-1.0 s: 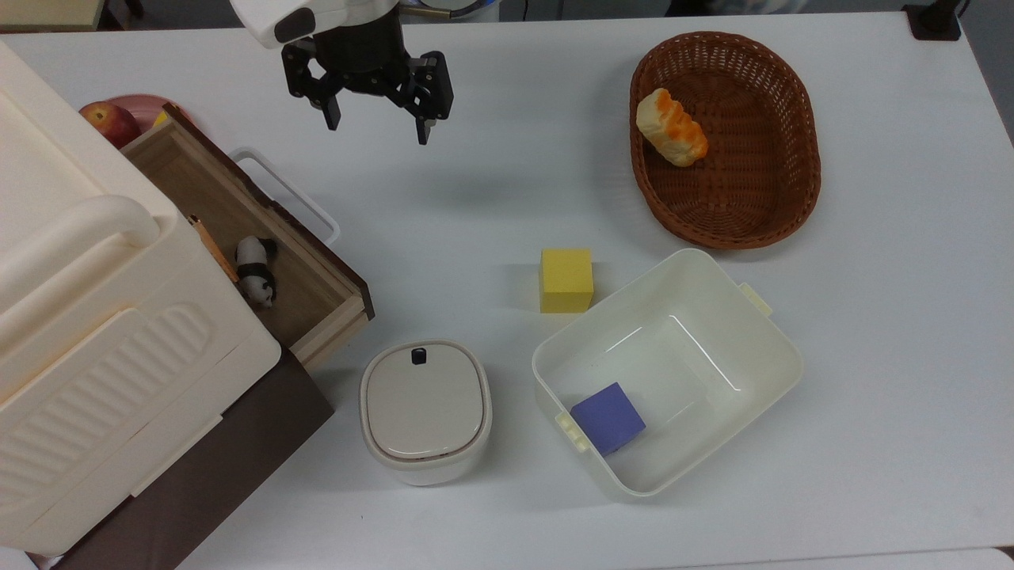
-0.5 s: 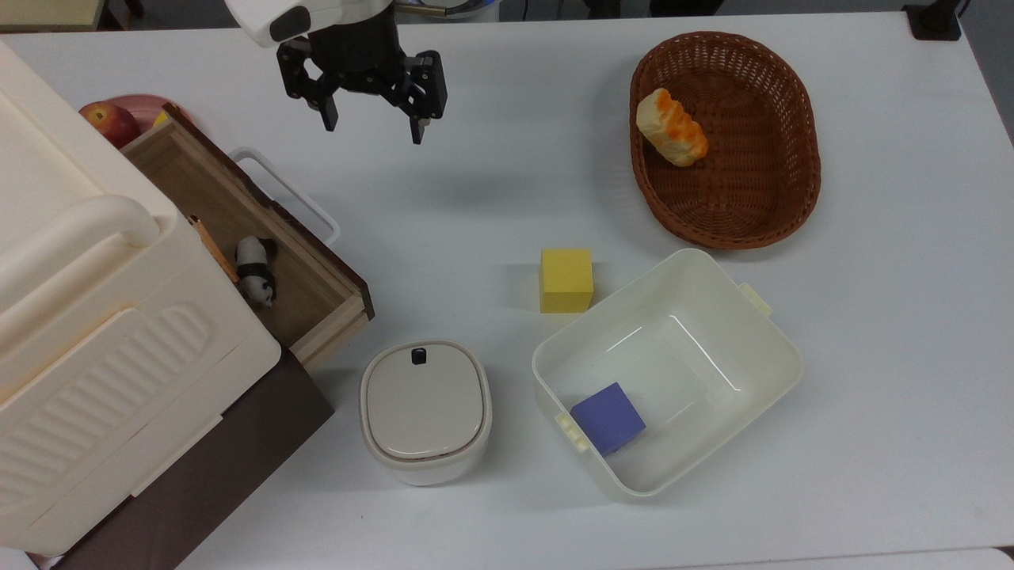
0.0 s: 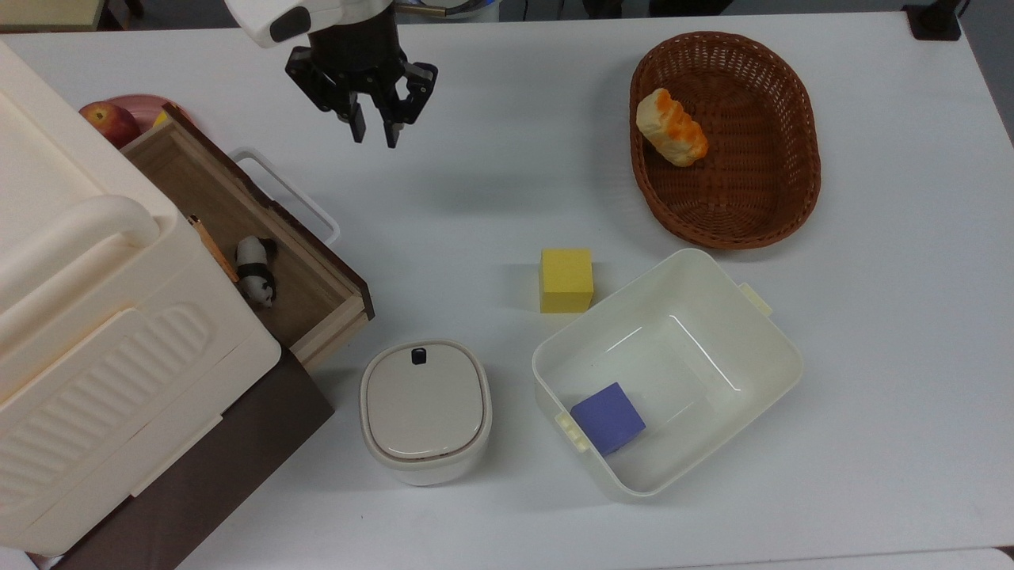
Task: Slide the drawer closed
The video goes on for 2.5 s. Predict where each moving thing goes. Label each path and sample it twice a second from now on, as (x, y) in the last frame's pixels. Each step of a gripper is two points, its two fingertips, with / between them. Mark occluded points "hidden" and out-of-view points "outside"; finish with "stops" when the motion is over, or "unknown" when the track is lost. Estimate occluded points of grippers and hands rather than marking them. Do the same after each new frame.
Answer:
wooden drawer with white handle: (225, 247) (225, 247) (219, 251) (194, 271) (154, 306) (154, 306)
gripper: (363, 135)/(393, 139) (355, 146)/(356, 146) (351, 196)/(352, 196) (292, 227)/(293, 227) (242, 255)/(242, 256) (284, 208)/(300, 213)

